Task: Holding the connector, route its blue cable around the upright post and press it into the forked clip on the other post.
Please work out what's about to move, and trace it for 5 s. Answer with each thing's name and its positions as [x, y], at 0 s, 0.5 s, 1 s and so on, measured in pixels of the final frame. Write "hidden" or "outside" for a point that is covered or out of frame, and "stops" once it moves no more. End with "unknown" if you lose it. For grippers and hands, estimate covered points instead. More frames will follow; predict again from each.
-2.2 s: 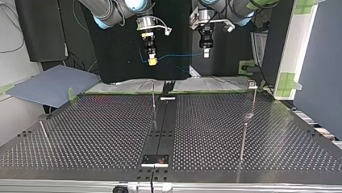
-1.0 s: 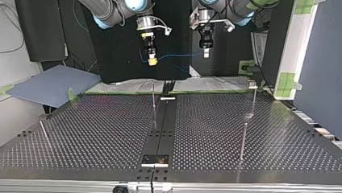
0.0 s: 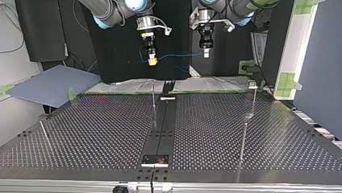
robot's left gripper: [206, 56] [206, 56] [206, 56] [206, 56] [206, 56] [206, 56] [206, 56] [206, 56] [204, 58] [200, 58] [202, 66]
robot's right gripper: [153, 61] [153, 61] [153, 61] [153, 61] [153, 61] [153, 61] [153, 61] [158, 58] [158, 57] [158, 57] [162, 58]

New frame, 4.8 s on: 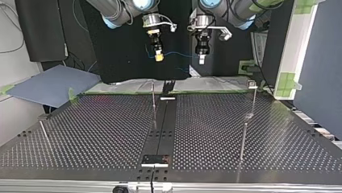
thin blue cable: [178, 54] [180, 64] [182, 73] [188, 81] [200, 93] [209, 106] [209, 117] [212, 131] [216, 144] [211, 136] [204, 131]
robot's left gripper: [201, 62] [207, 68] [215, 80] [227, 87] [251, 101] [271, 116] [269, 131] [284, 150] [290, 166] [278, 152] [259, 139]
robot's right gripper: [159, 57] [155, 67] [152, 72] [152, 84] [153, 95] [155, 105] [154, 118] [153, 132] [153, 141] [154, 135] [154, 124]

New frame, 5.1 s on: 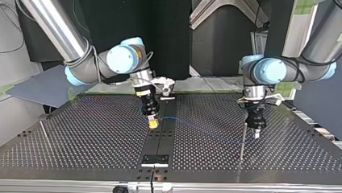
thin blue cable: [203, 130] [198, 123] [193, 119] [188, 117] [184, 117] [182, 113] [184, 106] [187, 102] [191, 98] [197, 96] [200, 96]
robot's left gripper: [257, 136] [253, 136] [249, 138] stops
robot's right gripper: [154, 121] [151, 111] [140, 102] [128, 96] [115, 94] [111, 87] [117, 72] [120, 64] [125, 61] [128, 57] [128, 60]

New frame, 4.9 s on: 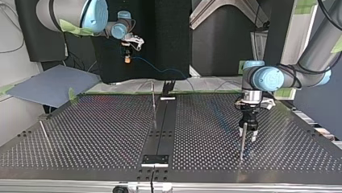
robot's left gripper: [248, 137] [249, 137] [248, 133] [252, 129] [265, 121] [282, 132] [307, 146] [289, 141] [269, 125] [265, 114] [265, 107]
robot's right gripper: [128, 59] [128, 64] [124, 67] [117, 72] stops

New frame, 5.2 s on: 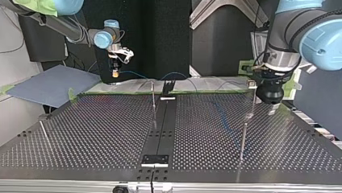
robot's left gripper: [266, 107] [268, 109] [259, 111] [237, 102] [224, 104] [220, 107] [218, 113] [224, 124] [229, 130] [228, 130] [233, 129]

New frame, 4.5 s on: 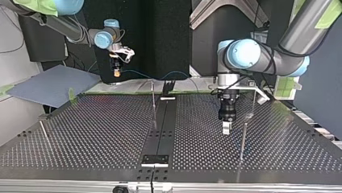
robot's left gripper: [228, 130] [233, 129] [226, 127] [231, 135] [225, 127] [221, 117] [218, 110] [217, 111] [217, 112] [212, 110] [212, 111]

